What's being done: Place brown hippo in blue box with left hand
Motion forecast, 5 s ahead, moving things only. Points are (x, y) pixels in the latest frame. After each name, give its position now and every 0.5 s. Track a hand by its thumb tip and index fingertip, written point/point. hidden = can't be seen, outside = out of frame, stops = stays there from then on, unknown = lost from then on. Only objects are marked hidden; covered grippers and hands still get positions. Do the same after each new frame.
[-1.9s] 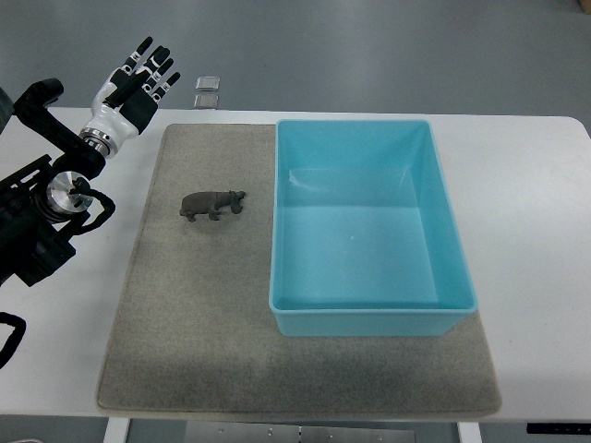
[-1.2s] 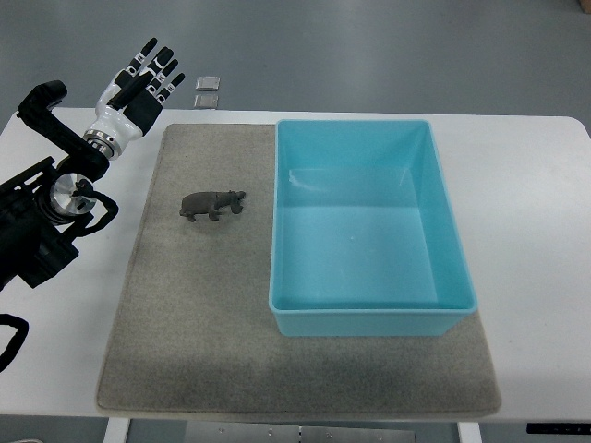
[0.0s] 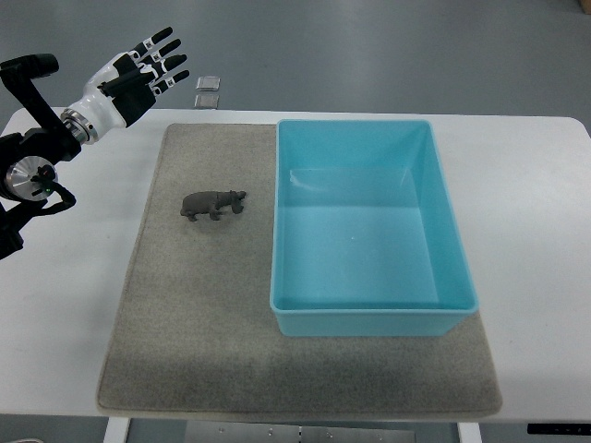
left robot hand: (185, 58)/(171, 30) (198, 91)/(192, 51) (208, 135)/(215, 86) (209, 178)/(229, 122) (200, 193)/(230, 138) (192, 204)/(225, 158) (192, 205)/(224, 162) (199, 208)/(229, 173) (202, 211)/(228, 182) (202, 213)/(224, 189) (203, 212)/(223, 190)

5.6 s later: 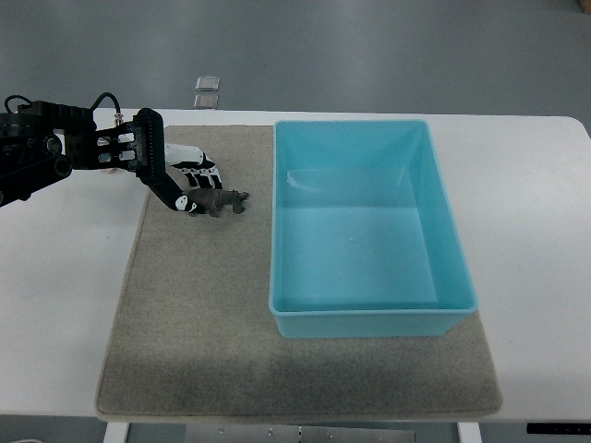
brown toy hippo: (214, 200) (217, 178) (237, 124) (311, 110) (385, 169) (386, 224) (379, 242) (384, 231) stops
left robot hand: (204, 210)/(222, 190) (207, 188)/(226, 167) (225, 137)/(244, 112) (296, 123)/(317, 97) (367, 179)/(393, 156) (371, 231)/(396, 214) (364, 249)/(388, 232) (359, 249)/(408, 197) (366, 169)/(411, 90) (333, 68)/(338, 0) (243, 19)/(233, 0)

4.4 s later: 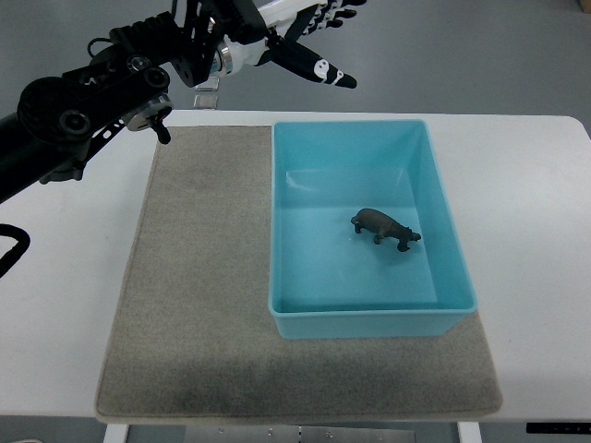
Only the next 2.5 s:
left robot hand: (356, 84)/(366, 0) (258, 17)/(247, 0) (194, 25)/(187, 1) (129, 34)/(128, 2) (144, 51)/(142, 24) (152, 61)/(150, 36)

